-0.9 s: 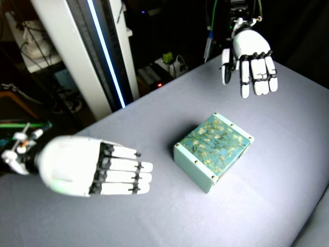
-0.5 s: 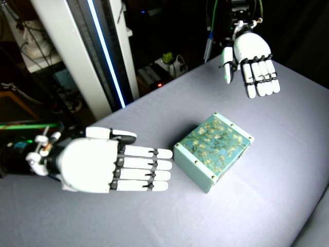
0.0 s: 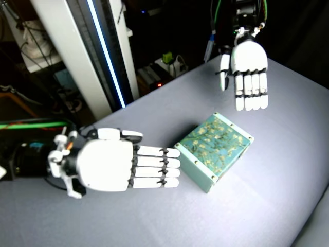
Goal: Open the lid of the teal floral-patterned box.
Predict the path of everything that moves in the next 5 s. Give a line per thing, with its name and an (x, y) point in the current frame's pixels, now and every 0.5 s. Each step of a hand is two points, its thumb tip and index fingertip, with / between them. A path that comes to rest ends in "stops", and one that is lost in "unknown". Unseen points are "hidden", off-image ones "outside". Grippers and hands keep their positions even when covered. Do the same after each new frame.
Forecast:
teal floral box lid: (214, 147) (214, 147) (214, 147) (215, 147) (221, 146) (226, 145) (231, 145) (239, 147) (246, 148) (255, 149) (260, 151)
left robot hand: (142, 136)/(180, 153) (143, 135)/(181, 158) (146, 138)/(183, 160) (149, 139)/(185, 161) (156, 135)/(192, 157) (161, 124)/(202, 153) (168, 124)/(212, 156) (179, 131)/(223, 166) (187, 136)/(230, 171) (191, 143)/(235, 179) (194, 148)/(238, 184)
right robot hand: (224, 91)/(240, 110) (213, 96)/(226, 118) (214, 97)/(227, 120) (216, 99)/(231, 121) (220, 97)/(241, 120) (224, 93)/(253, 114) (232, 95)/(263, 115) (238, 101)/(273, 120) (245, 105)/(283, 123) (251, 107)/(292, 124) (254, 108)/(297, 125)

